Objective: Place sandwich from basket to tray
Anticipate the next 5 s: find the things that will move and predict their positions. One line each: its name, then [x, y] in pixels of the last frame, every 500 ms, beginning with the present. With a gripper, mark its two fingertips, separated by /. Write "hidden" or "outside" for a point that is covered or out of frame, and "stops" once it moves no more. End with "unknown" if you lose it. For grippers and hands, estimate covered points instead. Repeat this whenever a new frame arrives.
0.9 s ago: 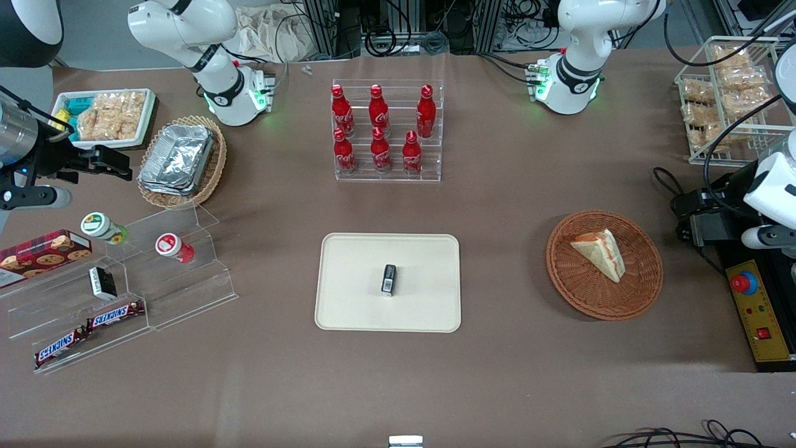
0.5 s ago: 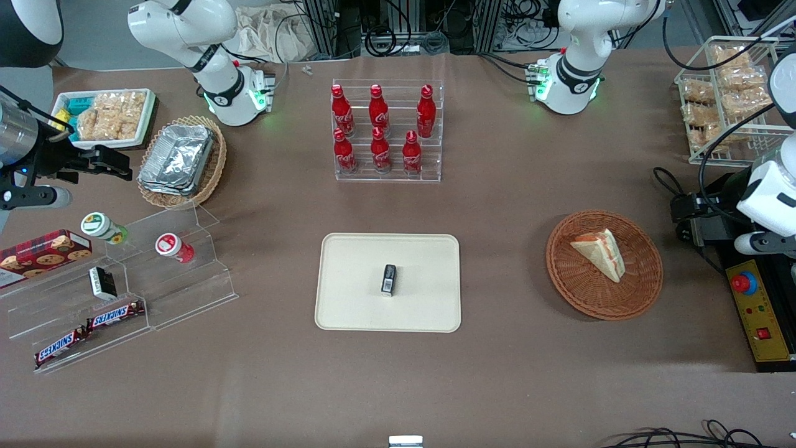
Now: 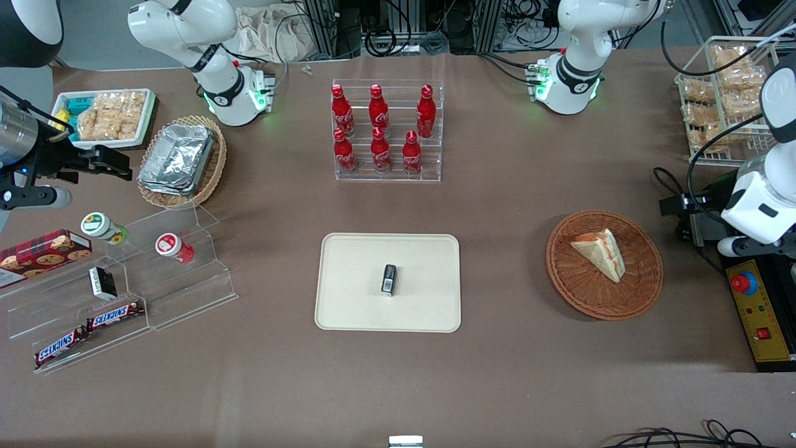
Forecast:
triangular sandwich: [601, 254] [601, 254] [601, 254] [601, 254] [601, 254] [601, 254] [601, 254] [601, 254] [615, 243] [606, 236] [550, 244]
gripper: [663, 219]/[710, 213] [641, 228]/[683, 222] [627, 237]/[662, 227] [619, 247]/[647, 231] [611, 251]/[636, 232] [602, 253]/[625, 235] [598, 255]/[618, 238] [600, 251]/[611, 243] [616, 241]/[620, 238] [623, 226]/[629, 223] [549, 232]/[555, 231]

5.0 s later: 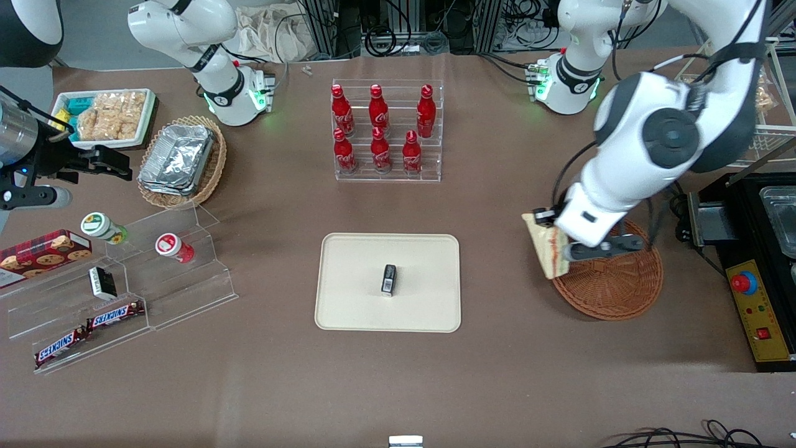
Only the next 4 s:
triangular sandwich: [549, 244] [475, 260] [449, 269] stops
gripper: [548, 232]/[554, 231] [468, 240]/[474, 241] [444, 251]/[450, 252] [443, 259]/[448, 260] [435, 259]/[459, 262] [463, 268]/[500, 269] [548, 241]/[592, 243] [616, 230]/[664, 225] [645, 225]/[693, 222]

